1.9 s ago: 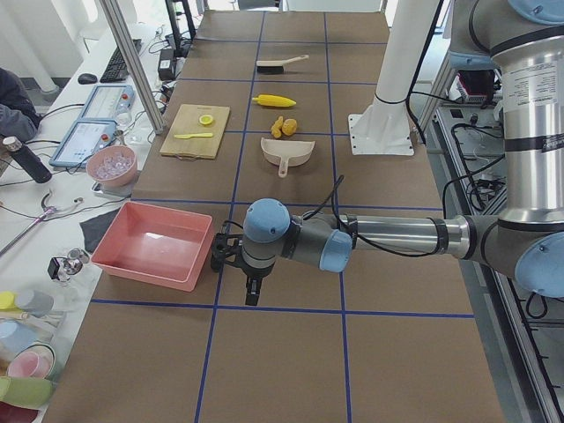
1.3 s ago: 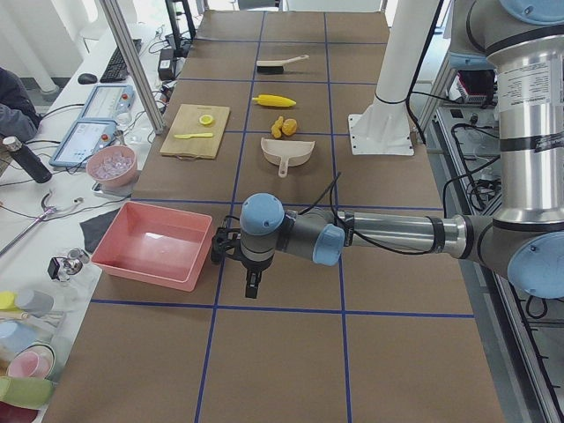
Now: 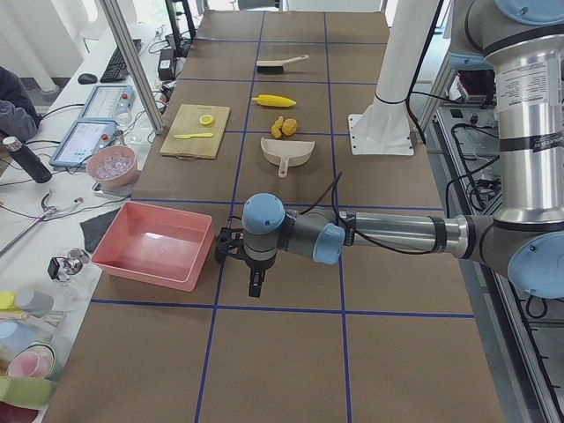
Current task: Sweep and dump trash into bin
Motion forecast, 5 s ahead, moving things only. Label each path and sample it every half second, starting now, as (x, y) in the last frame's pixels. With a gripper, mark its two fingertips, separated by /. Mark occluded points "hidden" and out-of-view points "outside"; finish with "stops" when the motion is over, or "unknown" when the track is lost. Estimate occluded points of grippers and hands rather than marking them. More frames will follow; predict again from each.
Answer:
robot's left gripper: (256, 290)/(261, 260) (254, 290)/(260, 260) (252, 286)/(258, 256) (244, 255)/(257, 230) (260, 208)/(279, 190) (268, 181)/(289, 168) (282, 162)/(305, 155) (282, 149)/(306, 146) (277, 152)/(299, 152) (270, 153)/(292, 153) (269, 158)/(290, 158)
robot's right gripper: (276, 7)/outside (269, 7)/(271, 0) (268, 19)/(269, 11) (276, 37)/(277, 29) (283, 48)/(283, 40) (287, 61)/(287, 53) (292, 67)/(292, 59) (295, 66)/(295, 59) (295, 65)/(295, 63) (291, 60)/(291, 58) (289, 64)/(289, 62)

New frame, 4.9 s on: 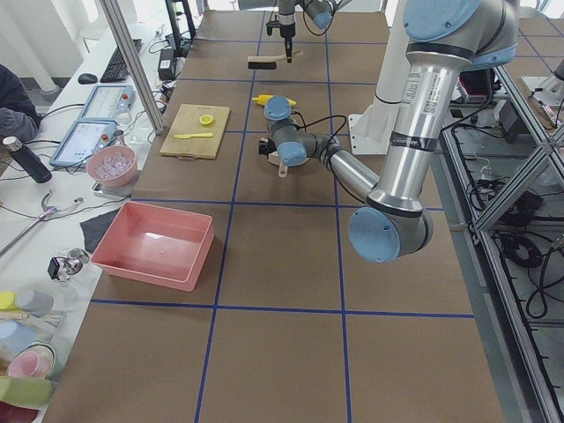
beige hand brush with black bristles: (271, 61) (276, 72) (280, 83) (281, 92) (280, 99) (283, 106) (287, 112) (292, 118) (291, 122) stops
yellow corn cob: (274, 100) (274, 100) (274, 100) (274, 104) (274, 110) (275, 117) (275, 124) (276, 131) (274, 135) stops
orange-brown potato: hidden hidden hidden (289, 127) (289, 127) (293, 129) (297, 131) (301, 133) (302, 136) stops
robot's left gripper: (269, 156)/(291, 156) (270, 165)/(291, 164) (273, 167)/(294, 166) stops
robot's right gripper: (289, 62)/(289, 60) (294, 74)/(294, 71) (300, 84)/(300, 81) (299, 93)/(299, 90) (298, 101)/(297, 98) (302, 109)/(302, 106) (309, 116)/(309, 113) (310, 121)/(310, 119) (308, 128)/(308, 127) stops

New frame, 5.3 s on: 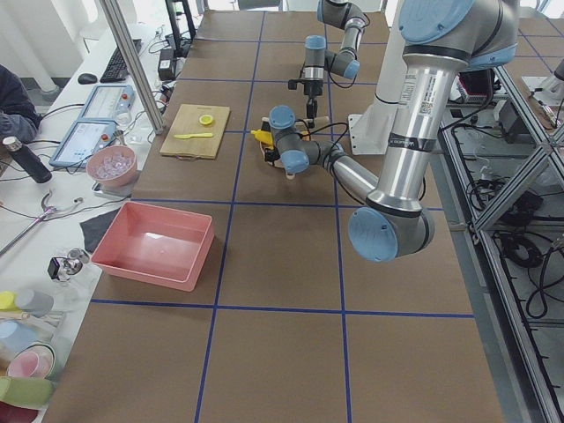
beige hand brush with black bristles: (292, 124) (289, 105) (287, 90) (287, 87) (286, 99) (286, 110) (287, 118) (290, 124) (290, 124) (291, 124) (290, 120)
yellow corn cob: (274, 139) hidden hidden hidden hidden hidden hidden hidden hidden (291, 144) (289, 143)
robot's right gripper: (310, 127)/(311, 127) (306, 109)/(308, 109) (310, 85)/(310, 83) (307, 85)/(306, 82) (303, 97)/(301, 93) (305, 110)/(304, 106) (307, 116)/(306, 113) (310, 124)/(310, 121) stops

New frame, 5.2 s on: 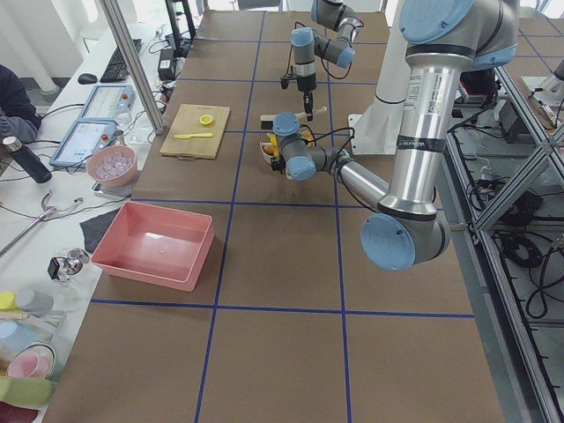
beige hand brush with black bristles: (290, 118) (286, 105) (281, 91) (281, 81) (283, 74) (282, 69) (285, 60) (289, 53) (294, 48) (299, 44) (303, 41)
beige dustpan: (287, 156) (287, 156) (287, 156) (287, 156) (286, 154) (284, 149) (275, 141) (247, 142) (223, 182) (199, 222) (185, 246)
yellow corn cob: (288, 143) (288, 143) (288, 143) (288, 143) (287, 141) (285, 138) (276, 129) (248, 128) (221, 168) (195, 208) (179, 233)
tan ginger root: (275, 148) (275, 148) (275, 148) (275, 148) (275, 147) (274, 144) (267, 135) (241, 136) (218, 179) (196, 221) (181, 246)
orange-brown potato: (303, 138) (303, 138) (303, 138) (303, 138) (303, 137) (302, 132) (295, 125) hidden hidden (194, 204) (192, 209)
robot's left gripper: (282, 171)/(302, 169) (282, 173)/(301, 170) (285, 173)/(299, 171) (288, 173)/(296, 172) (288, 172)/(296, 170) (288, 166)/(296, 165) (285, 158)/(293, 157) (260, 160)/(268, 158) (238, 189)/(247, 184) (232, 228)/(239, 219) (231, 257)/(237, 247)
robot's right gripper: (310, 120)/(310, 118) (303, 107)/(303, 105) (299, 90)/(300, 88) (302, 82)/(302, 80) (303, 76)/(303, 73) (302, 69)/(301, 66) (304, 59)/(303, 56) (308, 52)/(307, 49) (309, 48)/(308, 45) (315, 42)/(314, 40) (320, 41)/(319, 38)

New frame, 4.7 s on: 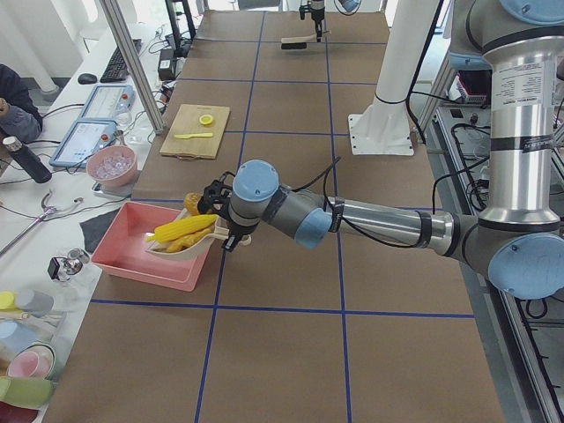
beige dustpan: (188, 241) (182, 251) (176, 257) (169, 255) (163, 249) (161, 224) (160, 199) (161, 174) (216, 148) (267, 140) (289, 151)
yellow corn cob: (183, 227) (175, 238) (166, 246) (153, 245) (141, 244) stops
tan ginger root: (186, 241) (176, 251) (163, 258) (141, 259) (122, 260) (125, 262) (128, 264) stops
orange-brown potato: (194, 204) (190, 215) (185, 222) (177, 222) (169, 223) (171, 237) (172, 251) (174, 265) stops
robot's left gripper: (232, 244)/(238, 234) (228, 259)/(234, 249) (213, 250)/(219, 240) (199, 245)/(206, 236) (193, 242)/(201, 233) (193, 240)/(201, 232) (176, 219)/(186, 212) (183, 180)/(194, 176) (220, 147)/(229, 147) (263, 157)/(271, 158) (280, 166)/(288, 166)
robot's right gripper: (318, 41)/(317, 39) (321, 41)/(320, 38) (321, 41)/(321, 38) (322, 41)/(320, 33) (321, 40)/(319, 32) (321, 37)/(319, 30) (311, 29)/(311, 22) (296, 20)/(296, 13) (281, 6)/outside stops

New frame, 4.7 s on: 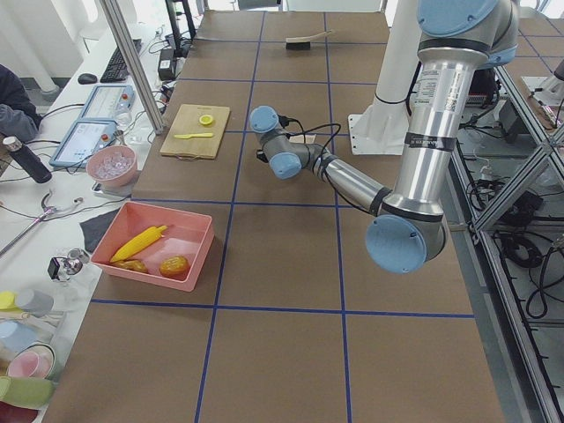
beige dustpan: (288, 149) (290, 152) (286, 154) (282, 156) stops
robot's left gripper: (276, 164)/(284, 164) (279, 168)/(287, 168) (274, 170)/(282, 170) (270, 170)/(278, 170) (261, 167)/(282, 167) (249, 164)/(273, 162) (226, 200)/(249, 190) (234, 246)/(248, 226) (246, 277)/(254, 250) (257, 285)/(262, 255) (262, 287)/(262, 256)

